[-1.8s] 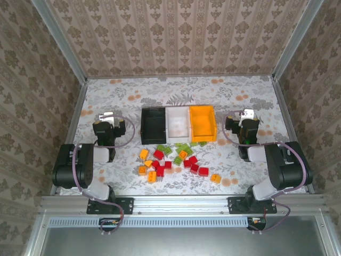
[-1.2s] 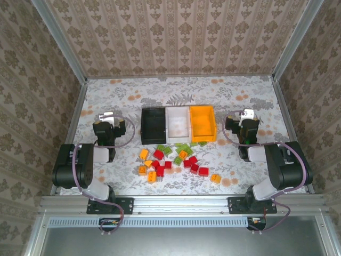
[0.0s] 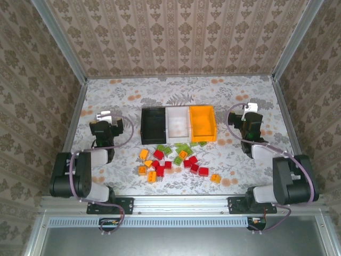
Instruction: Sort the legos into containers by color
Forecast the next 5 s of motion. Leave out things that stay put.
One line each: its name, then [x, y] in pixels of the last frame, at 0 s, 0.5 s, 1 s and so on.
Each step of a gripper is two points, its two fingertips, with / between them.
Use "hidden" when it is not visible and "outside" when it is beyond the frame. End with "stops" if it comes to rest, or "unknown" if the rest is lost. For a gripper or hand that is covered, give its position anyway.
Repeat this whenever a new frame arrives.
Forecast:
robot's left gripper: [97, 121]/[116, 119] [81, 121]/[95, 107] [94, 124]/[106, 110] [127, 138]/[144, 132] [128, 142]/[145, 137] [128, 143]/[145, 138] [127, 146]/[144, 140] [120, 145]/[138, 139] [122, 150]/[139, 144] [129, 155]/[144, 151] [135, 174]/[148, 172]
robot's right gripper: [233, 112]/[253, 114] [245, 106]/[261, 118] [233, 120]/[249, 130] [200, 152]/[216, 151] [190, 169]/[203, 162] [190, 173]/[202, 165] [194, 168]/[199, 164] [197, 136]/[203, 134] [201, 117]/[207, 117] [197, 117]/[210, 118] [200, 121]/[213, 123]

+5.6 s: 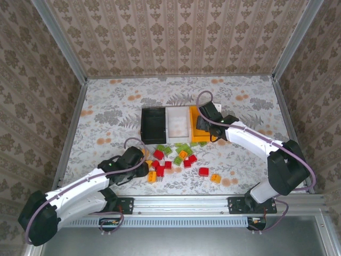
green lego brick: [178, 161] [178, 161] [178, 161] [178, 161] [178, 161] [178, 161] [178, 161] hidden [183, 164] [185, 172] [186, 172]
red lego brick: [192, 159] [192, 159] [192, 159] [192, 159] [192, 159] [192, 159] [195, 161] [196, 161] [198, 163] [200, 164] hidden
red lego brick: [187, 164] [187, 164] [187, 164] [187, 164] [187, 164] [187, 164] [187, 164] [188, 165] [191, 167] [194, 168] [195, 169]
red lego brick: [168, 165] [168, 165] [168, 165] [168, 165] [168, 165] [168, 165] [168, 165] [168, 165] [168, 166] [167, 173] [167, 173]
robot's left gripper: [141, 169]/[146, 168] [139, 151]/[145, 150] [150, 122]/[155, 121] [150, 123]/[158, 121] [142, 126]/[159, 124] [128, 143]/[145, 140] [128, 146]/[144, 142] stops
robot's right gripper: [202, 122]/[215, 124] [204, 123]/[217, 125] [206, 124]/[220, 127] [208, 127]/[222, 129] [186, 145]/[198, 142] [167, 154]/[175, 150] [178, 154]/[185, 151] [174, 159]/[180, 155] [174, 160]/[180, 155] [176, 163]/[184, 157] [180, 171]/[189, 163]

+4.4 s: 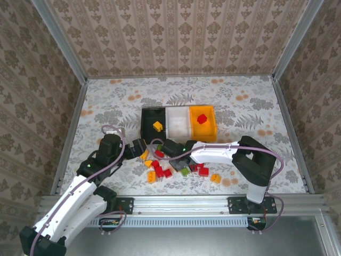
green lego brick: [184, 172] [186, 172] hidden hidden hidden [173, 129] stops
orange lego brick: [144, 154] [144, 154] [144, 154] [144, 154] [144, 154] hidden hidden hidden hidden hidden [156, 133]
red lego brick: [200, 164] hidden hidden hidden [208, 165] stops
robot's left gripper: [126, 147]/[142, 143] [126, 148]/[143, 143] [126, 148]/[142, 143] [126, 149]/[143, 143] [127, 149]/[143, 144] [128, 154]/[144, 149] [135, 161]/[149, 159] [136, 154]/[147, 153] [141, 152]/[146, 152] [153, 125]/[158, 124] [150, 119]/[165, 119]
robot's right gripper: [176, 163]/[184, 157] [179, 169]/[188, 161] [181, 174]/[190, 165] [182, 174]/[188, 169] [179, 138]/[184, 135] [174, 120]/[185, 118] [177, 122]/[190, 121] [182, 124]/[195, 123] [186, 126]/[199, 125] [196, 138]/[209, 137] [202, 146]/[216, 146]

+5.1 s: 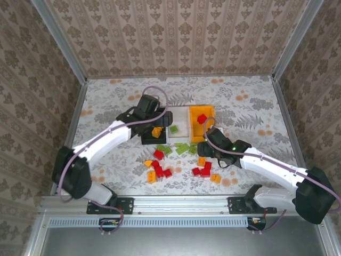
orange lego brick: [201, 161] [201, 161] hidden hidden [154, 126] [151, 126] [151, 126] [151, 126] [151, 126] hidden hidden
red lego brick: [156, 164] [156, 164] [156, 164] [156, 164] [156, 164] hidden hidden hidden hidden hidden [198, 131]
robot's left gripper: [150, 117]/[168, 117] [143, 142]/[161, 142] [135, 144]/[154, 143] [128, 151]/[147, 149] [127, 154]/[145, 152] [143, 161]/[156, 163] [148, 161]/[158, 165] [153, 161]/[156, 162] [178, 135]/[181, 136] [197, 117]/[203, 119] [179, 115]/[197, 121]
robot's right gripper: [202, 148]/[216, 147] [197, 158]/[209, 156] [198, 158]/[203, 157] [166, 124]/[172, 123] [147, 117]/[158, 115] [157, 123]/[170, 120] [167, 124]/[180, 122] [173, 121]/[186, 120] [199, 127]/[213, 129] [216, 136]/[230, 139] [205, 152]/[218, 152]

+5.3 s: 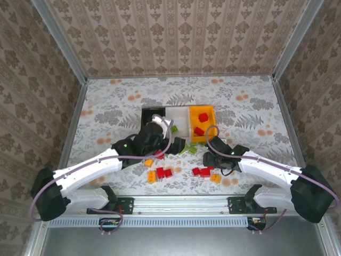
red lego brick: [210, 165] hidden hidden hidden hidden [202, 125] [202, 125] [202, 125] hidden hidden hidden
orange lego brick: [215, 178] [215, 178] [215, 178] [215, 178] [215, 178] [215, 178] [216, 178] [216, 178] hidden hidden [149, 121]
robot's left gripper: [165, 133]/[183, 139] [149, 144]/[167, 148] [144, 146]/[162, 149] [137, 151]/[155, 152] [134, 152]/[152, 153] [132, 153]/[150, 153] [132, 154]/[150, 153] [132, 154]/[150, 153] [129, 156]/[147, 155] [127, 158]/[145, 157] [135, 157]/[152, 159]
robot's right gripper: [207, 160]/[219, 161] [208, 164]/[218, 165] [209, 158]/[215, 159] [198, 123]/[204, 124] [199, 127]/[213, 129] [215, 166]/[228, 169] [212, 179]/[225, 181] [212, 176]/[219, 177] [172, 136]/[178, 136] [148, 122]/[159, 121] [158, 123]/[171, 122]

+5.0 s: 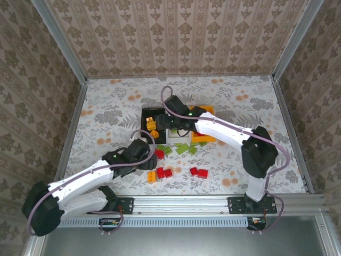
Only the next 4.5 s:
red lego brick: [202, 173] [202, 173] [202, 173] [202, 173] [202, 173] [202, 173] [206, 174] hidden hidden [205, 121]
robot's left gripper: [135, 157]/[153, 159] [142, 160]/[154, 162] [147, 158]/[152, 160] [149, 128]/[154, 129] [148, 116]/[162, 117] [157, 117]/[175, 122] [147, 148]/[165, 153] [140, 149]/[159, 152] [137, 151]/[156, 153] [134, 155]/[152, 156]
robot's right gripper: [160, 123]/[173, 122] [173, 124]/[186, 125] [180, 123]/[193, 125] [186, 126]/[199, 128] [192, 135]/[206, 137] [200, 159]/[214, 159] [199, 170]/[212, 170] [206, 170]/[214, 170] [206, 140]/[213, 141] [203, 113]/[214, 115]

